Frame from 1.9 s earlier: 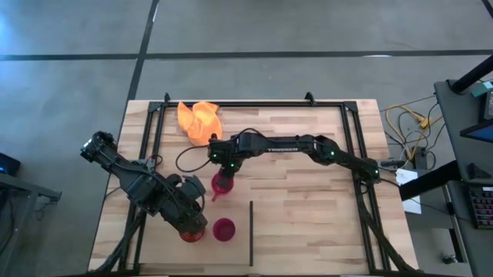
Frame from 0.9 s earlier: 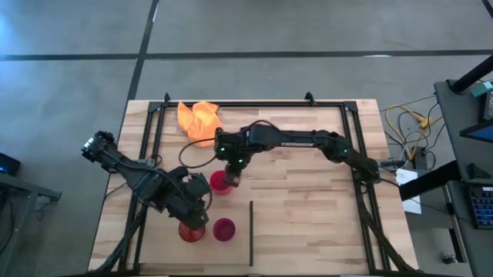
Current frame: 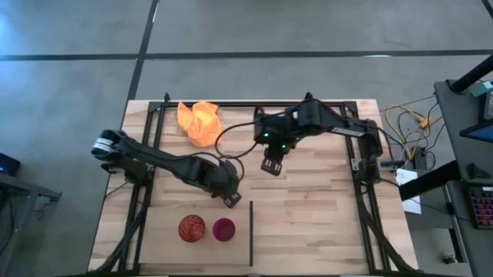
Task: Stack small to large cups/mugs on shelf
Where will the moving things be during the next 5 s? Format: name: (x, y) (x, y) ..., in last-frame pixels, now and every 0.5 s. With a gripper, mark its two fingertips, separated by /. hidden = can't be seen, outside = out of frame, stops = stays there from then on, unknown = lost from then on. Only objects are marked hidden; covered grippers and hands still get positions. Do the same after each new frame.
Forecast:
red mug: hidden (220, 184) (201, 184) (178, 190) hidden hidden hidden hidden (159, 232) stops
robot's left gripper: (229, 185)/(232, 188) (230, 186)/(232, 189) (219, 186)/(219, 186) (192, 194)/(192, 194) (169, 222)/(169, 222) (168, 236)/(168, 236) (171, 237)/(171, 237) (170, 237)/(172, 238) (164, 240)/(169, 242) (165, 230)/(170, 233) (188, 179)/(191, 183)
robot's right gripper: (266, 158)/(267, 154) (270, 151)/(271, 148) (270, 151)/(271, 148) (272, 153)/(273, 150) (273, 155)/(274, 152) (273, 155)/(273, 152) (272, 155)/(273, 152) (272, 155)/(273, 152) (271, 155)/(272, 152) (270, 154)/(270, 152) (261, 150)/(261, 147)

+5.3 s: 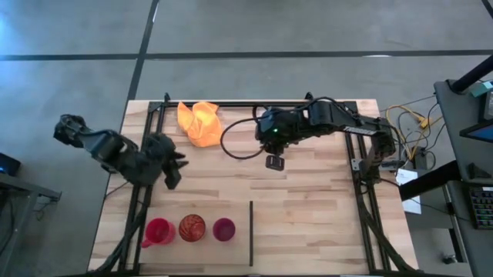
robot's left gripper: (186, 158)/(189, 162) (175, 142)/(178, 146) (184, 148)/(185, 152) (172, 141)/(173, 144) (173, 142)/(174, 146) (173, 141)/(173, 145) (181, 149)/(181, 153) (190, 158)/(189, 162) (192, 174)/(190, 179) stops
robot's right gripper: (261, 147)/(261, 144) (272, 145)/(272, 142) (280, 148)/(280, 145) (290, 150)/(289, 148) (304, 152)/(304, 150) (309, 157)/(308, 155) stops

